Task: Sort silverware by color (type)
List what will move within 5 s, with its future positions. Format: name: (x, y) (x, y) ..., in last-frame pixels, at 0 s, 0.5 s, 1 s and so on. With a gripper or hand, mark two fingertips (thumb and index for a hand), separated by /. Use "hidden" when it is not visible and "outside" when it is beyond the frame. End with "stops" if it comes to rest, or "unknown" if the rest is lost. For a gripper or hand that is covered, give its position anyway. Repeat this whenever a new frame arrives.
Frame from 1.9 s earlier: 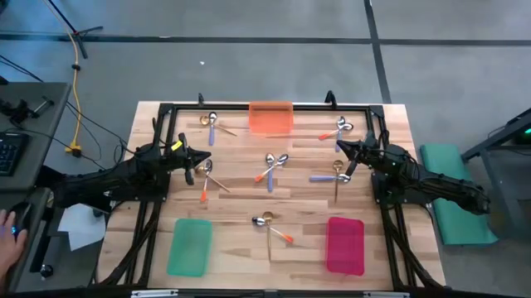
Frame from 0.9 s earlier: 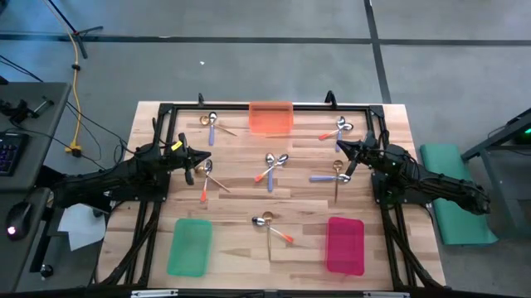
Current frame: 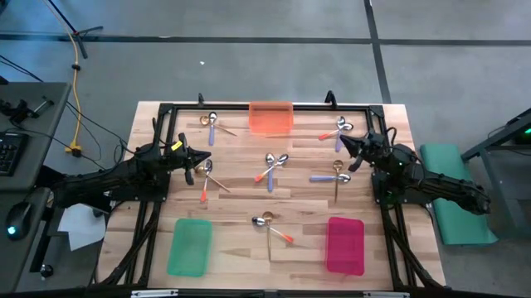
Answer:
blue-handled spoon: (330, 178) (330, 178) (330, 178) (330, 178) (330, 178) (330, 180) (325, 171) (325, 213) (341, 249) stops
robot's right gripper: (340, 135)/(340, 135) (324, 145)/(324, 145) (313, 159)/(315, 156) (323, 180)/(325, 172) (327, 182)/(328, 176) (328, 180)/(328, 179) (319, 173)/(320, 173) (320, 214)/(320, 213) (338, 236)/(339, 236) (341, 243)/(341, 243) (337, 243)/(340, 243)

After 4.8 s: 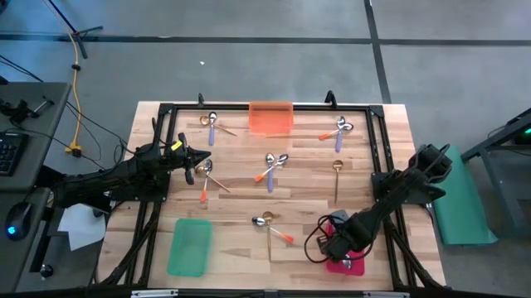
robot's right gripper: (339, 243)/(340, 242) (337, 245)/(341, 244) (336, 250)/(337, 250) (313, 210)/(313, 210) (323, 156)/(323, 156) (333, 139)/(333, 138) (337, 136)/(337, 130) (336, 129)/(336, 124) (335, 132)/(335, 127) (336, 133)/(336, 129) (337, 137)/(337, 132)

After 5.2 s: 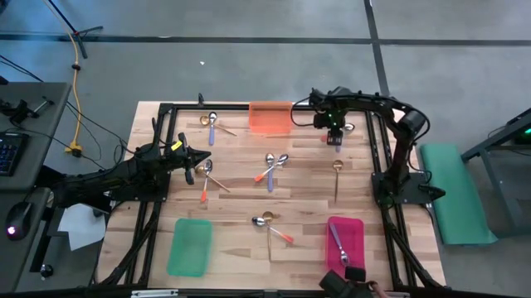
orange-handled spoon: (338, 132) (338, 132) (338, 132) (338, 134) (338, 133) (336, 127) (309, 116) (280, 109) (270, 111) (267, 112) (269, 116)
hand on the right: (363, 296)/(372, 285) (361, 296)/(370, 286) (360, 296)/(368, 287) (359, 296)/(367, 288) (359, 296)/(367, 289) outside outside (292, 290)/(299, 277) (291, 286)/(298, 273) (289, 283)/(296, 269) (285, 289)/(293, 276)
robot's right gripper: (337, 137)/(337, 130) (335, 139)/(335, 131) (333, 136)/(333, 132) (334, 136)/(334, 133) (334, 135)/(334, 135) (336, 129)/(336, 129) (305, 115)/(305, 115) (275, 106)/(275, 106) (271, 110)/(271, 110) stops

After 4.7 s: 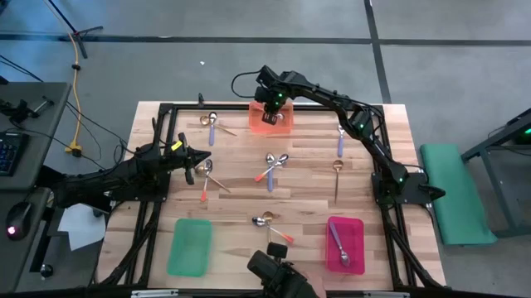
hand on the right: (288, 282)/(295, 268) (284, 294)/(291, 281) (253, 296)/(260, 286) (251, 296)/(257, 294) outside outside outside outside outside outside outside
robot's left gripper: (211, 153)/(211, 153) (211, 153)/(211, 153) (211, 153)/(211, 153) (211, 153)/(211, 153) (211, 153)/(211, 153) (212, 165)/(212, 165) (222, 169)/(222, 169) (223, 175)/(223, 177) (215, 176)/(213, 181) (213, 178)/(212, 182) (212, 181)/(212, 181)
robot's right gripper: (267, 112)/(267, 110) (265, 114)/(265, 113) (239, 112)/(239, 112) (236, 118)/(236, 118) (264, 123)/(264, 123) (289, 117)/(289, 117) (291, 114)/(291, 114) stops

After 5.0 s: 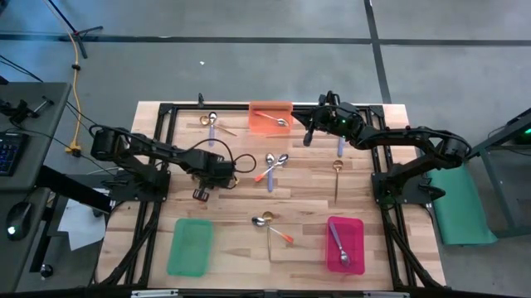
gold spoon: (210, 182) hidden hidden hidden (190, 245) (191, 249) (192, 250) (194, 249) stops
robot's left gripper: (212, 181)/(212, 181) (215, 181)/(214, 182) (198, 214)/(198, 215) (195, 244)/(194, 244) (193, 245)/(193, 245) (194, 251)/(194, 251) (194, 252)/(193, 253) (197, 249)/(195, 251) (198, 231)/(198, 231) (233, 197)/(233, 197) (242, 168)/(242, 169)

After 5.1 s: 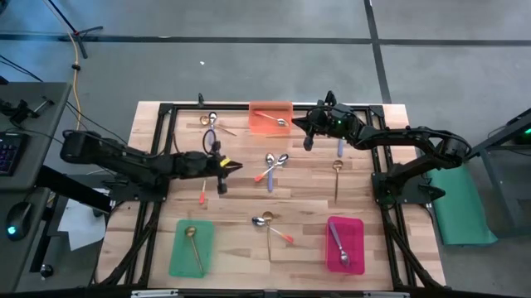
orange-handled spoon: (271, 168) (271, 168) (271, 168) (271, 168) (271, 168) (271, 167) (270, 168) (268, 170) (269, 173) (261, 169) (258, 174)
robot's left gripper: (243, 165)/(243, 166) (243, 160)/(243, 162) (243, 164)/(243, 166) (250, 161)/(251, 163) (259, 161)/(259, 163) (262, 165)/(264, 171) (264, 167)/(267, 173) (261, 168)/(263, 173) (260, 173)/(261, 174) (260, 162)/(260, 162) (254, 154)/(255, 155)
robot's right gripper: (292, 121)/(292, 121) (292, 124)/(292, 124) (292, 124)/(292, 124) (294, 115)/(294, 115) (295, 115)/(295, 115) (295, 109)/(295, 109) (295, 111)/(295, 111) (295, 111)/(295, 111) (295, 112)/(295, 112) (295, 114)/(295, 114) (292, 121)/(292, 121)

